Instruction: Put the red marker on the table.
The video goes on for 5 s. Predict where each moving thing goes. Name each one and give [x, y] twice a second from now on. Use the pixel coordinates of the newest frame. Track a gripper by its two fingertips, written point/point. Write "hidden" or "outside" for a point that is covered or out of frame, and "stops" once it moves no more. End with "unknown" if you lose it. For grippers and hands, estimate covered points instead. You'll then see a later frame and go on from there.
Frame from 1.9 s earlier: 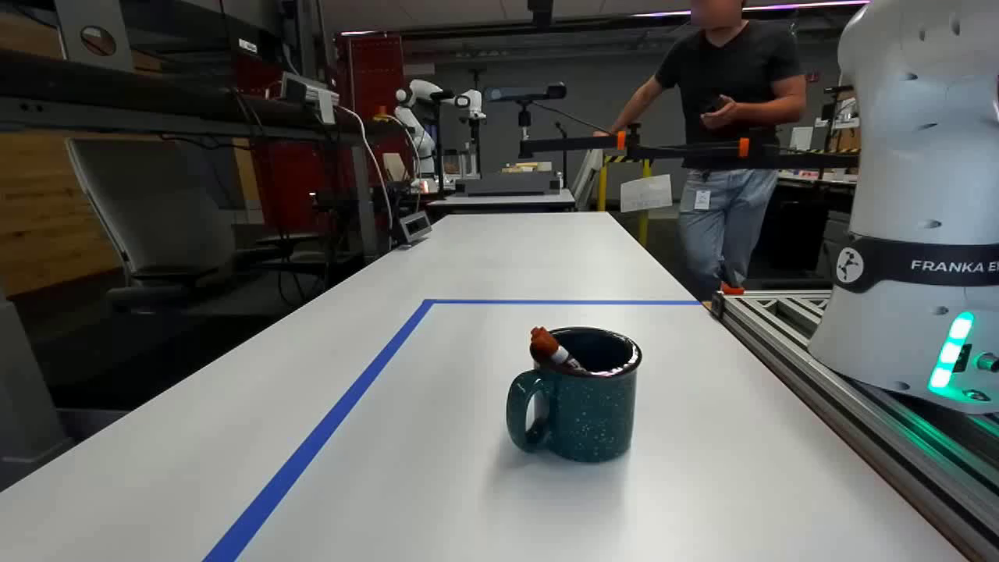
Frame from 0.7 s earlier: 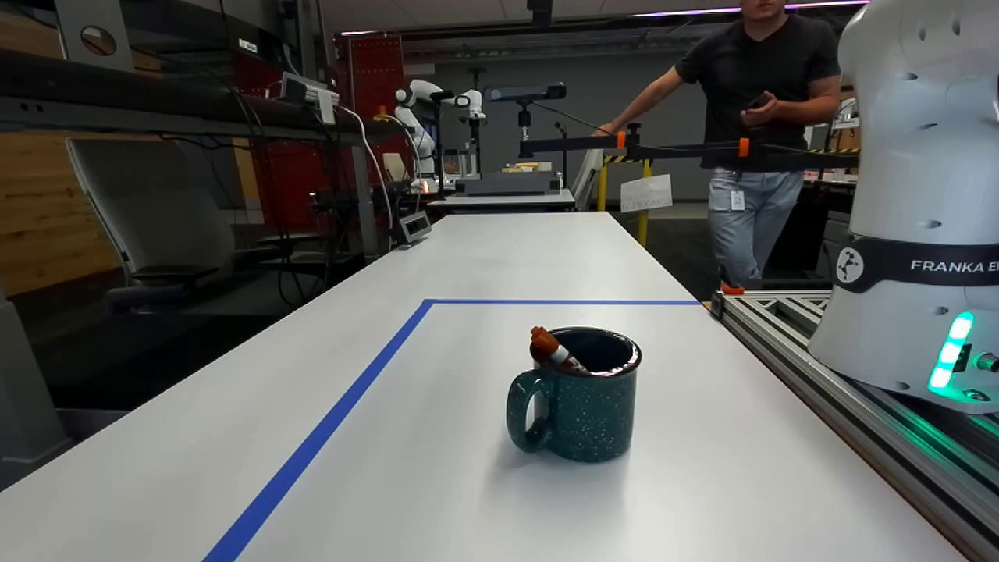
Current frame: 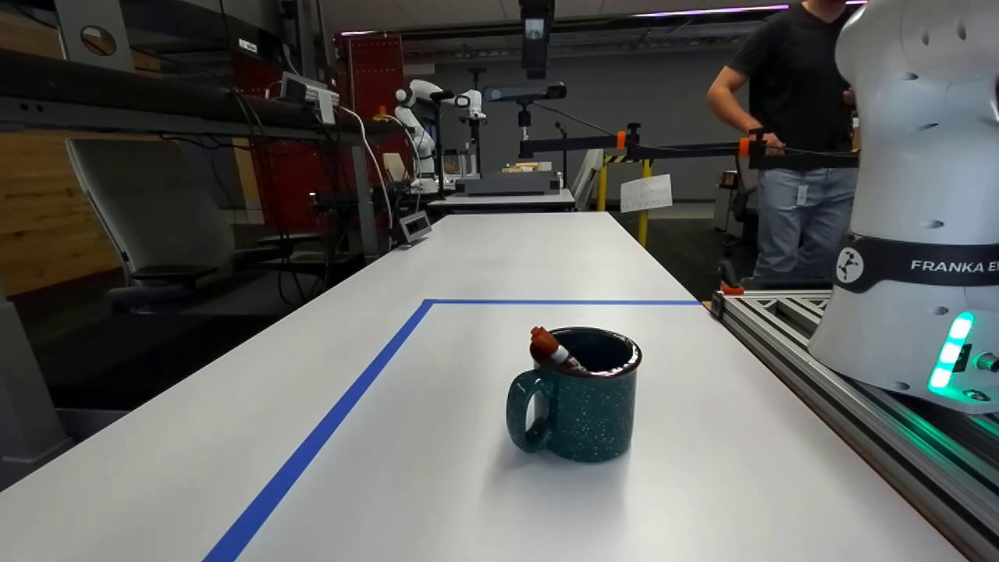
gripper: [535, 80]/[534, 71] [539, 133]/[546, 131] [526, 151]/[540, 154] [512, 165]/[524, 170] [520, 193]/[537, 203] [539, 203]/[561, 215] [528, 207]/[552, 220] [523, 238]/[547, 257] [519, 257]/[530, 280] [529, 274]/[535, 300] [536, 306]/[550, 333]

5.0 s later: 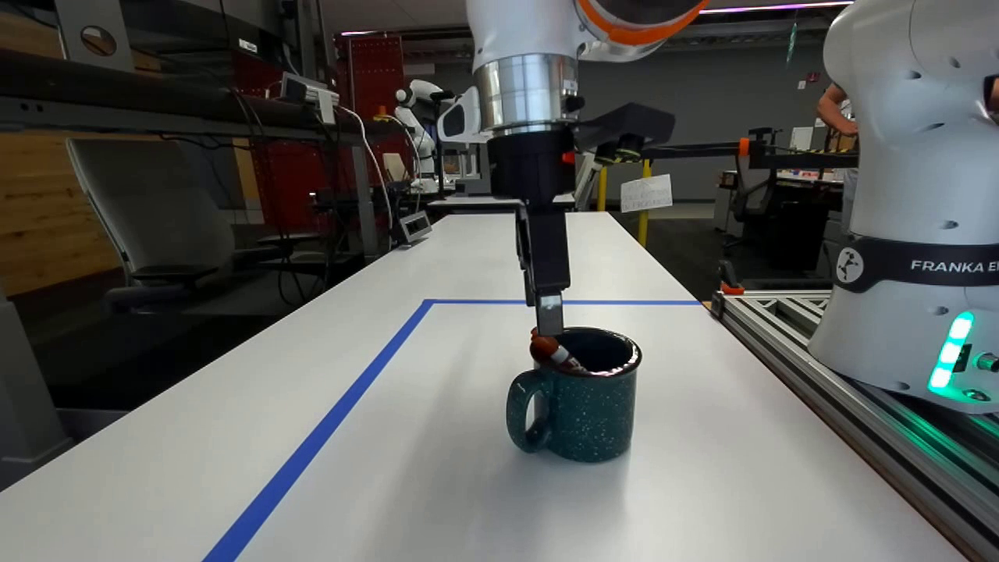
gripper: [536, 306]/[550, 333] [530, 326]/[550, 356] [524, 333]/[546, 366] [519, 325]/[538, 360] [531, 312]/[548, 350] [550, 313]/[565, 343] [552, 320]/[568, 346] [550, 320]/[568, 345] [547, 314]/[569, 343] stops

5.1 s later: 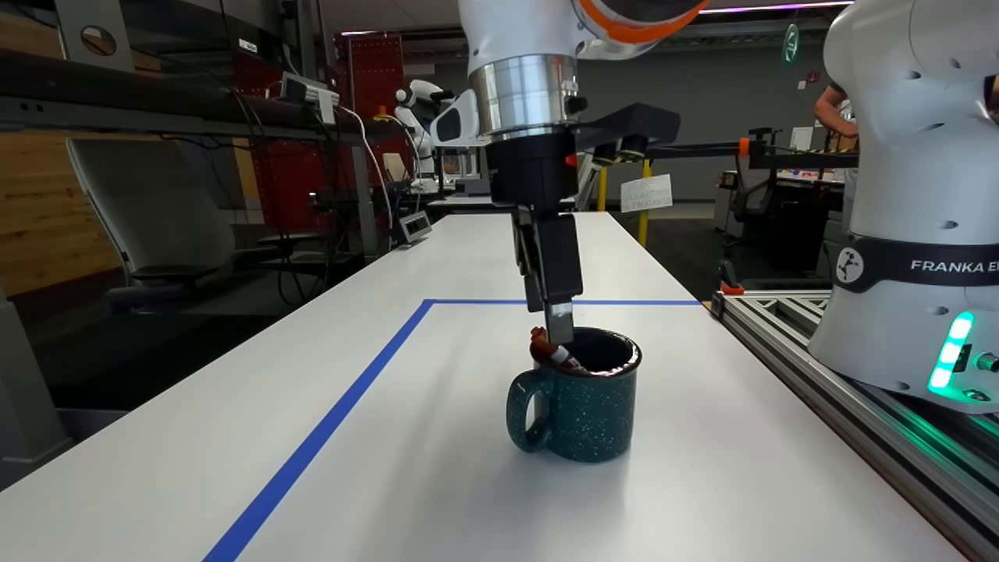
red marker: [578, 372] [578, 372] [578, 372] [578, 372] [578, 372] [578, 372] [578, 371] [578, 371] [580, 369] [589, 353] [590, 314]
gripper: [538, 311]/[560, 341] [531, 316]/[556, 347] [533, 329]/[552, 353] [531, 329]/[549, 353] [530, 326]/[546, 351] [531, 329]/[543, 350] [532, 331]/[541, 348] [533, 335]/[538, 345] [534, 335]/[538, 343] [558, 316]/[563, 323] [562, 270]/[566, 275]

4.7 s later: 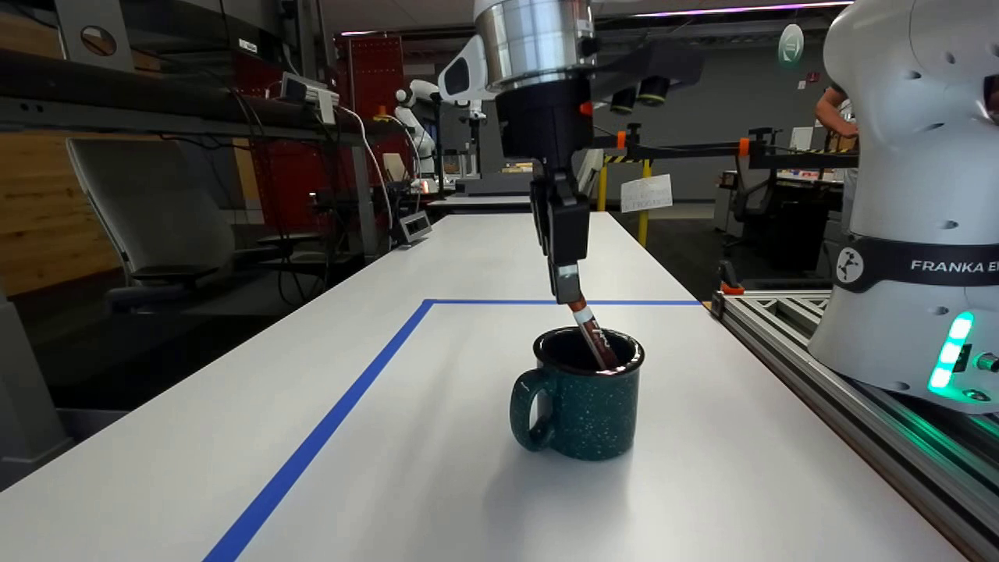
red marker: [593, 337] [587, 293] [580, 286] [572, 282] [563, 281] [550, 304] [541, 322] [535, 330] [530, 336] [529, 341] [529, 345]
gripper: [563, 294]/[567, 300] [559, 250]/[562, 254] [540, 211]/[539, 212] [536, 212]/[533, 213] [545, 248]/[541, 250] [533, 274]/[528, 277] [525, 294]/[520, 298] [513, 305]/[508, 310] [502, 319]/[496, 323] [498, 332]/[494, 337] [499, 330]/[490, 340]

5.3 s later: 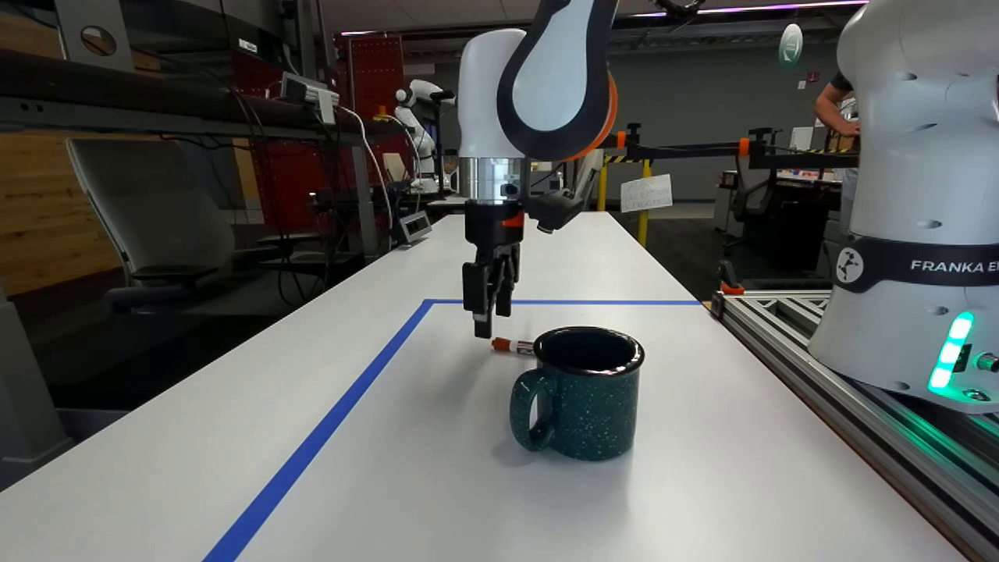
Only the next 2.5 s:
gripper: [501, 317]/[484, 337] [506, 291]/[490, 312] [494, 263]/[490, 279] [496, 255]/[499, 271] stops

